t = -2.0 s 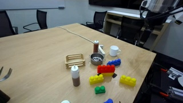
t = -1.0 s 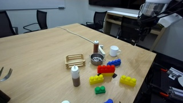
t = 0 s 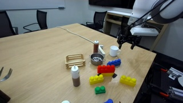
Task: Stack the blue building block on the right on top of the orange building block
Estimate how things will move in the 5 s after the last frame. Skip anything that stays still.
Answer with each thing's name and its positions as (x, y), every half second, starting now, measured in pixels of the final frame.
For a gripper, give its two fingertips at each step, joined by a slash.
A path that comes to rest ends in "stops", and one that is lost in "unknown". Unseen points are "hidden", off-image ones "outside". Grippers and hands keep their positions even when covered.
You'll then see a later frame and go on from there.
gripper: (130, 49)/(120, 48) (129, 50)/(118, 49) (128, 55)/(117, 53) (127, 59)/(116, 55) (128, 61)/(117, 58) (124, 62)/(114, 57) (123, 64)/(113, 58) (121, 66)/(112, 60) (118, 65)/(111, 60) (115, 62)/(112, 60) (115, 62)/(112, 60)

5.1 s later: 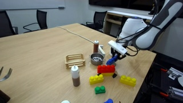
blue four-stud building block: (112, 60) (114, 57) (114, 56) (113, 57) (111, 58) (110, 53) (108, 50) (107, 61) (105, 63) (105, 65) (106, 62)
gripper: (115, 61)/(113, 59) (118, 56)/(115, 54) (118, 56)/(114, 54) (115, 58)/(112, 55) (115, 58)/(112, 55) (114, 56)/(111, 53) (112, 50)/(110, 47) (112, 64)/(109, 61) (110, 64)/(107, 60) (110, 66)/(108, 62) (111, 63)/(109, 59)

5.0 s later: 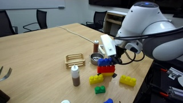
blue four-stud building block: (106, 62) (107, 62) (108, 62) (109, 64) (108, 64) (107, 64) (107, 65) stops
gripper: (111, 63)/(109, 59) (112, 63)/(110, 59) (113, 64)/(111, 59) (114, 65)/(112, 61) (113, 65)/(111, 61) (112, 65)/(110, 61) (111, 66)/(109, 62) (110, 66)/(109, 63) (110, 67)/(109, 63) (110, 67)/(109, 64) (112, 69)/(108, 63)

